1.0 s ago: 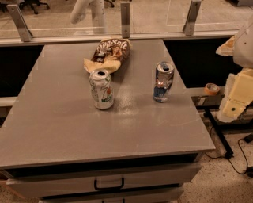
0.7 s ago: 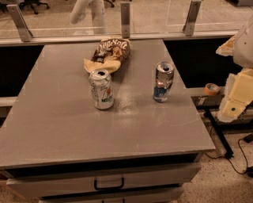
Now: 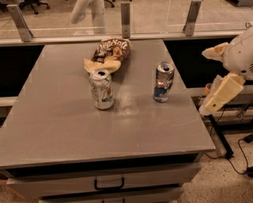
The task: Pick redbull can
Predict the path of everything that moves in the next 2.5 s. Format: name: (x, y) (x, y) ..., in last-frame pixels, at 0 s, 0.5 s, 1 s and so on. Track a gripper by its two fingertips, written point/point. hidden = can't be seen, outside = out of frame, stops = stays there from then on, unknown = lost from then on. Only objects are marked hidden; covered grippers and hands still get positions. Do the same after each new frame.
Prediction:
blue and silver Red Bull can: (163, 82) (163, 82) (163, 82) (163, 82) (165, 78) (166, 74)
robot gripper: (203, 54)/(203, 111) (189, 50)/(186, 102) (174, 46)/(169, 92) (158, 55)/(155, 82) (155, 57)/(154, 73) (156, 54)/(155, 68)

